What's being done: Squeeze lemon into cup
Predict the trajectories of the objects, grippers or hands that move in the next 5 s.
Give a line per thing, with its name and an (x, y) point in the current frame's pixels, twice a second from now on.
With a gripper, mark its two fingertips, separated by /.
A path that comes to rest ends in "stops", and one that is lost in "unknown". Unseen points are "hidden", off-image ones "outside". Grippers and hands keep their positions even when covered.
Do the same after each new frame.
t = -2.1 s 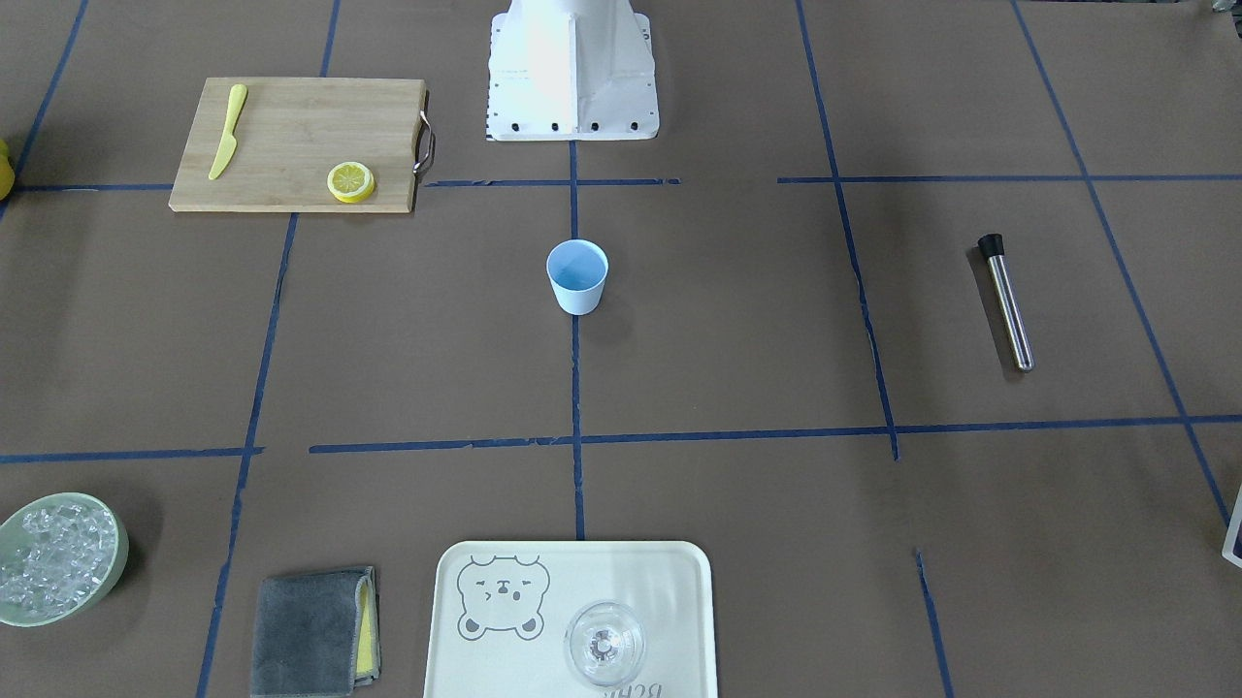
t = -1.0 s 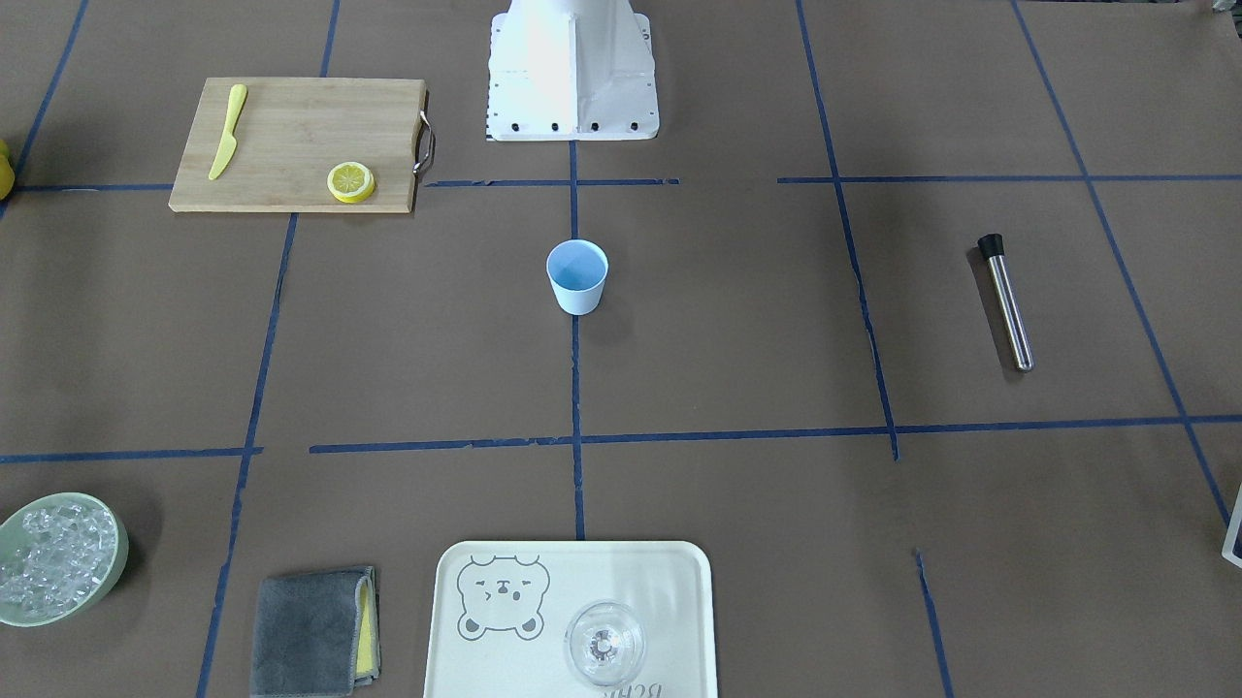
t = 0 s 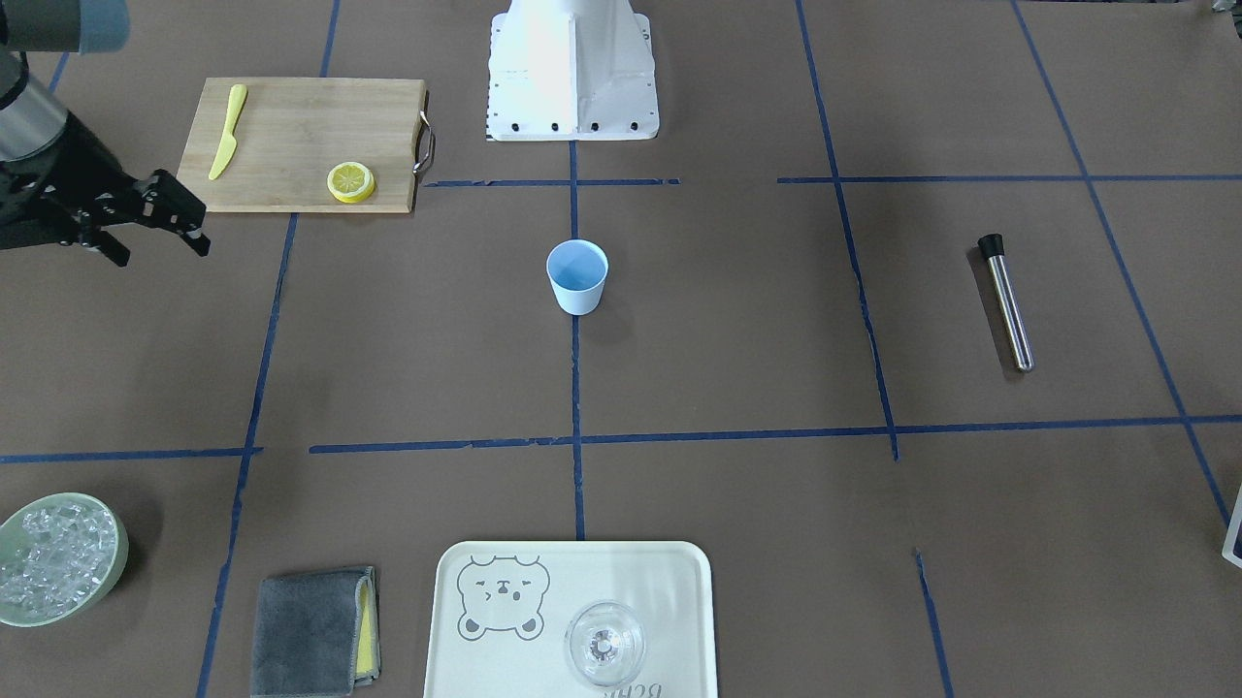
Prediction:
robot's right gripper: (199, 253)/(124, 263) (340, 204)/(273, 207) (372, 176)/(310, 179) (375, 181)/(315, 183) (382, 177)/(322, 180) (383, 176)/(325, 179) (375, 181)/(331, 183) stops

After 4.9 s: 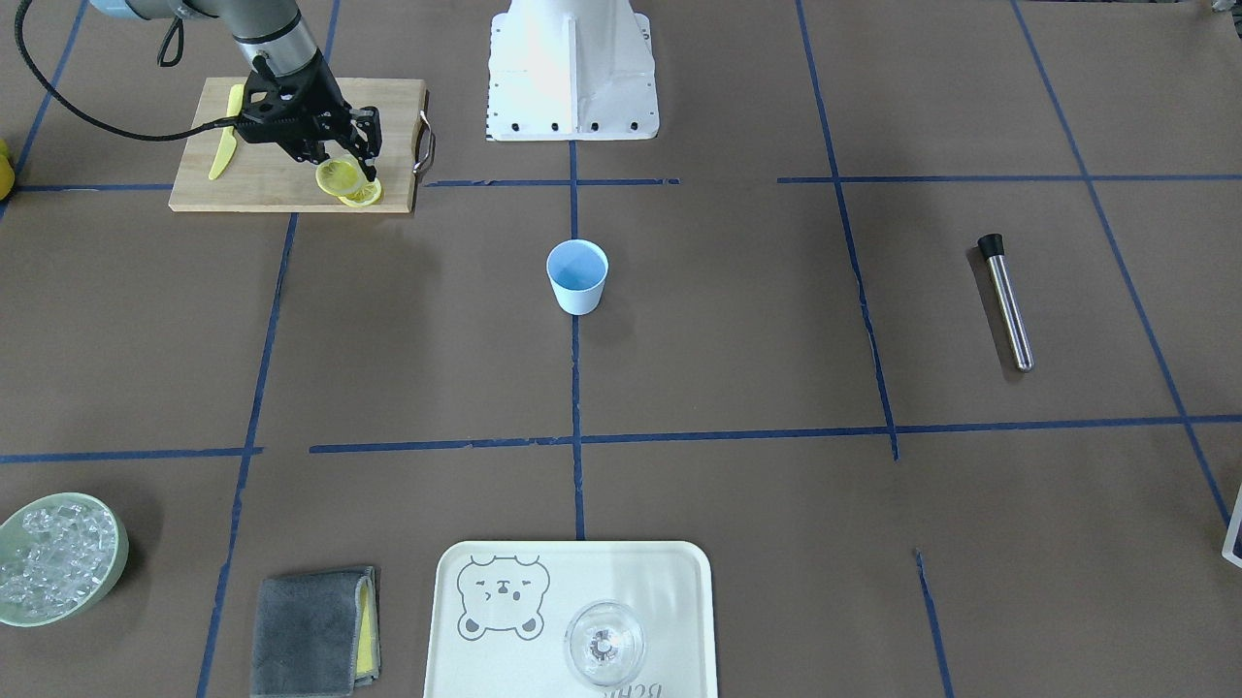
yellow lemon slice: (340, 176) (390, 183) (441, 190) (493, 207) (546, 234) (573, 254) (575, 266) (577, 278) stops
robot's left gripper: outside outside outside outside outside outside outside outside outside outside/(1188, 271) (1140, 282)/(1067, 277)
robot's right gripper: (371, 180)/(339, 182) (393, 189)/(360, 191) (456, 199)/(420, 199) (533, 220)/(495, 220) (587, 248)/(548, 248) (596, 263)/(557, 262) (606, 259)/(550, 257) (615, 247)/(545, 246) (549, 245)/(473, 248) (392, 268)/(305, 281) (147, 268)/(52, 292)

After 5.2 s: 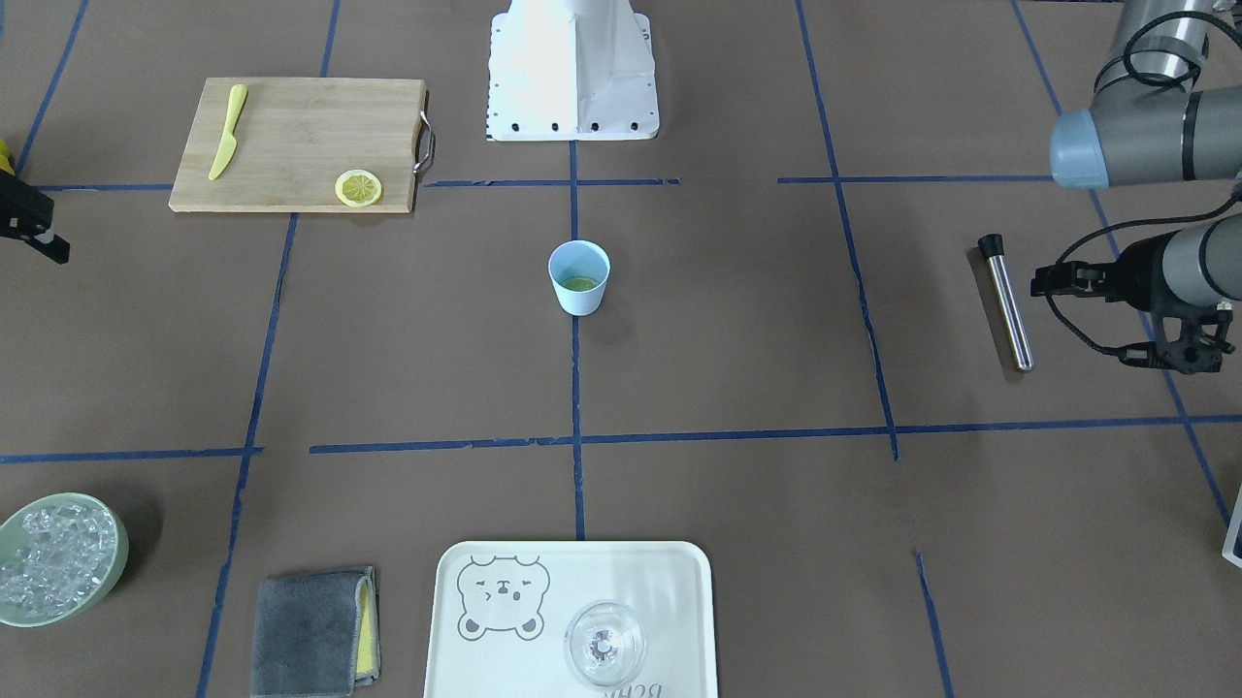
steel muddler with black tip: (1005, 301) (1005, 301) (1005, 301) (1005, 301) (1007, 301) (1010, 301) (999, 298) (968, 290) (937, 282) (851, 260) (754, 234)
robot's left gripper: (1103, 294)/(1035, 288) (1089, 325)/(1026, 321) (1063, 332)/(1002, 331) (1050, 332)/(990, 330) (1046, 331)/(989, 330) (1035, 331)/(996, 330) (1020, 332)/(1002, 331) (1015, 334)/(993, 333) (972, 312)/(946, 307) (807, 273)/(780, 263) (691, 231)/(665, 218)
robot's right gripper: (67, 256)/outside (28, 246)/outside (24, 247)/outside (25, 247)/outside (27, 246)/outside (27, 244)/outside (27, 243)/outside (19, 238)/outside outside outside outside

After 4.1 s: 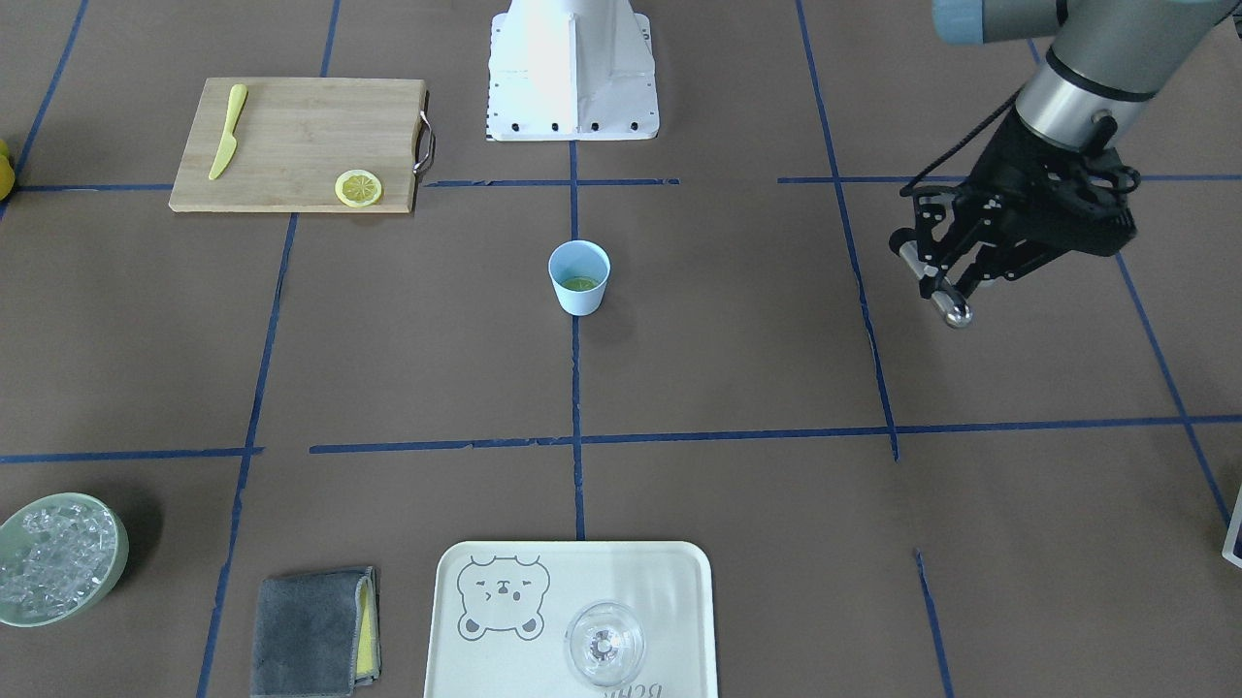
steel muddler with black tip: (931, 281) (835, 255) (739, 230) (642, 204) (619, 223) (605, 248) (597, 261) (599, 266) (621, 260) (660, 254) (748, 246)
robot's left gripper: (954, 303)/(927, 297) (779, 269)/(753, 258) (681, 225)/(655, 212) (651, 208)/(627, 197) (634, 234)/(611, 226) (619, 253)/(596, 245) (612, 272)/(590, 265) (607, 273)/(586, 266) (608, 249)/(585, 239) (684, 280)/(660, 269) (819, 292)/(796, 286)

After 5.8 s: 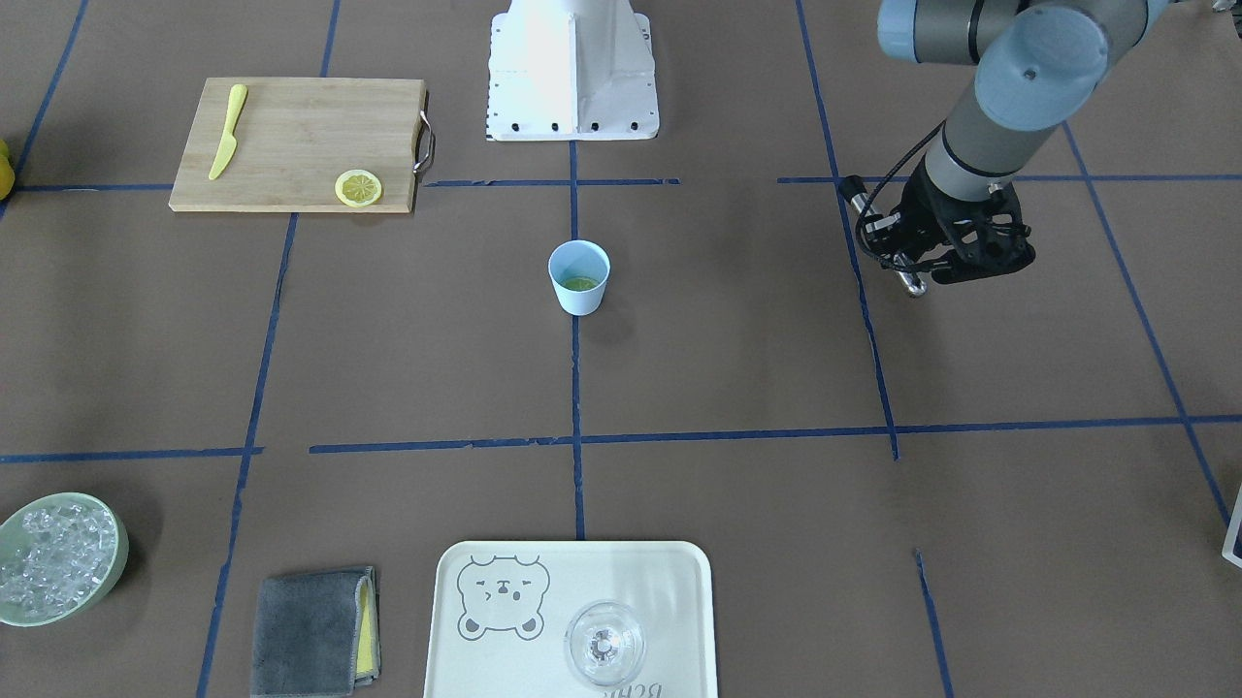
steel muddler with black tip: (883, 235) (899, 249) (916, 264) (929, 276) (929, 281) stops
robot's left gripper: (903, 260)/(881, 264) (926, 279)/(906, 283) (944, 293)/(924, 295) (946, 305)/(926, 307) (945, 316)/(923, 319) (972, 318)/(917, 325) (1017, 332)/(946, 341) (1194, 336)/(1107, 332) outside outside outside

